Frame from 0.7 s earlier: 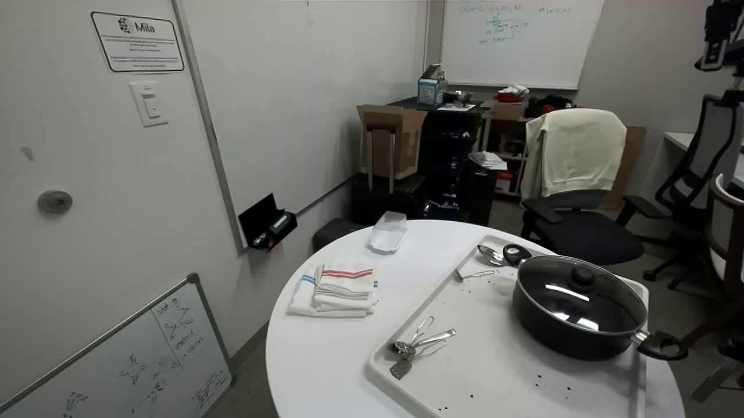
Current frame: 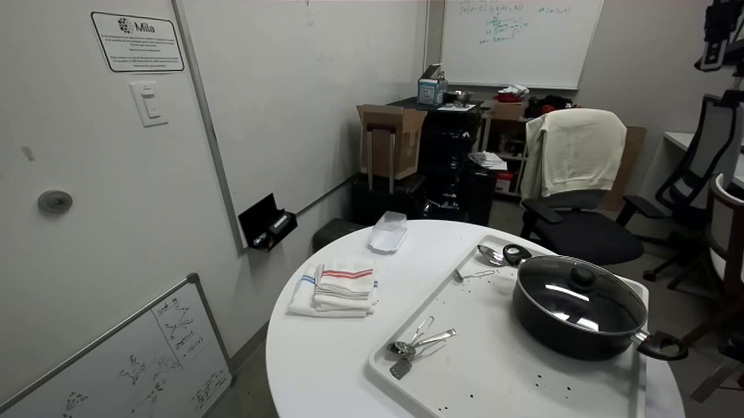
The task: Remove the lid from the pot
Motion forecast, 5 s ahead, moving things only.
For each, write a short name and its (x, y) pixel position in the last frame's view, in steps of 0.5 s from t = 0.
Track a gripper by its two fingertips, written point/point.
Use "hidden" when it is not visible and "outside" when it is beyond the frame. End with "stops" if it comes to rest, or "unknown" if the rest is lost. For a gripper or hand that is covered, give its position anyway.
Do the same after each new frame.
gripper: (712, 72)/(709, 71) (697, 90)/(694, 91) (667, 122)/(665, 129) (631, 160)/(630, 174) (604, 197)/(604, 216) (596, 230)/(599, 251) (590, 250)/(597, 275) (588, 259)/(596, 285) (585, 260)/(592, 285) (581, 261)/(587, 286) (580, 269)/(584, 285)

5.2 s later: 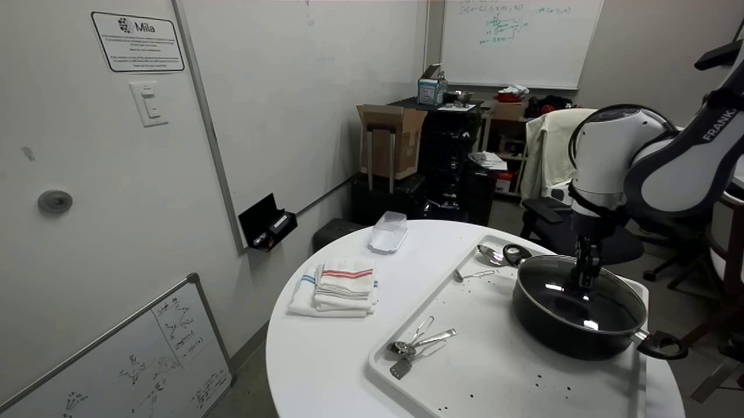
glass pot lid with black knob: (582, 294) (582, 293) (577, 279) (570, 273) (558, 280) (544, 298) (532, 322) (531, 350) (536, 375) (538, 392) (535, 396)
gripper: (580, 271)/(583, 284) (580, 271)/(583, 284) (578, 260)/(581, 273) (570, 249)/(573, 262) (557, 255)/(563, 270) (538, 267)/(549, 285) (523, 290)/(539, 310) (518, 319)/(538, 340) (522, 342)/(545, 364) (526, 365)/(550, 386) (523, 369)/(546, 390)

